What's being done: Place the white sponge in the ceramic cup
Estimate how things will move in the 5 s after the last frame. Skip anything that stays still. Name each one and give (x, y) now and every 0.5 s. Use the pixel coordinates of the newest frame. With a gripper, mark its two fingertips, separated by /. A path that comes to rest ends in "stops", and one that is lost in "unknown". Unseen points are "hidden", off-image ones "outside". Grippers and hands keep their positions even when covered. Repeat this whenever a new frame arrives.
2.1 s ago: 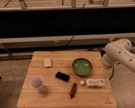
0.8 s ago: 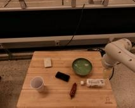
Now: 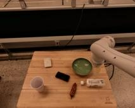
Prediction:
robot's right gripper: (95, 75)/(90, 61) (89, 73)/(84, 59) (85, 70)/(79, 56) (82, 67)/(74, 55) (78, 66)/(70, 55) (74, 65)/(65, 54) (71, 64)/(62, 54) (69, 63)/(59, 54) (66, 63)/(56, 54) (62, 63)/(52, 55) (59, 64)/(49, 57)

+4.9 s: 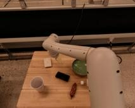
robot's right gripper: (60, 64)/(50, 57) (58, 65)/(48, 58) (57, 64)/(47, 58) (56, 65)/(46, 60) (56, 66)/(45, 61) (55, 66)/(45, 61) (55, 66)/(44, 62) (55, 66)/(44, 62) (55, 67)/(44, 63) (52, 66)/(47, 64) (49, 64)/(48, 64)

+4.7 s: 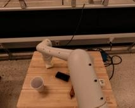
white rectangular sponge: (49, 64) (47, 63) (45, 62) (44, 64) (43, 65) (42, 68) (40, 71) (39, 74) (37, 77) (36, 76) (36, 75)
translucent white cup: (38, 84) (38, 84) (38, 84) (38, 84) (38, 84) (38, 84) (38, 84) (37, 85) (37, 87) (36, 89) (36, 89)
robot's right gripper: (50, 66)/(48, 65) (48, 65)/(48, 65) (47, 65)/(46, 65) (46, 67)/(45, 66) (45, 68)/(45, 68) (45, 69)/(44, 69) (43, 72)/(42, 72) (42, 76)/(41, 76) (40, 79)/(39, 79) (39, 80)/(38, 79) (39, 76)/(38, 76)

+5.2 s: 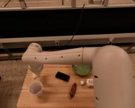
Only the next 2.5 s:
white rectangular sponge: (35, 74) (35, 76) (35, 79) (35, 83) (34, 86) (35, 88)
robot's right gripper: (39, 76)/(38, 76) (37, 75)/(36, 75) (39, 80)/(38, 79) (39, 85)/(38, 85) (39, 88)/(34, 88) (46, 90)/(29, 88)

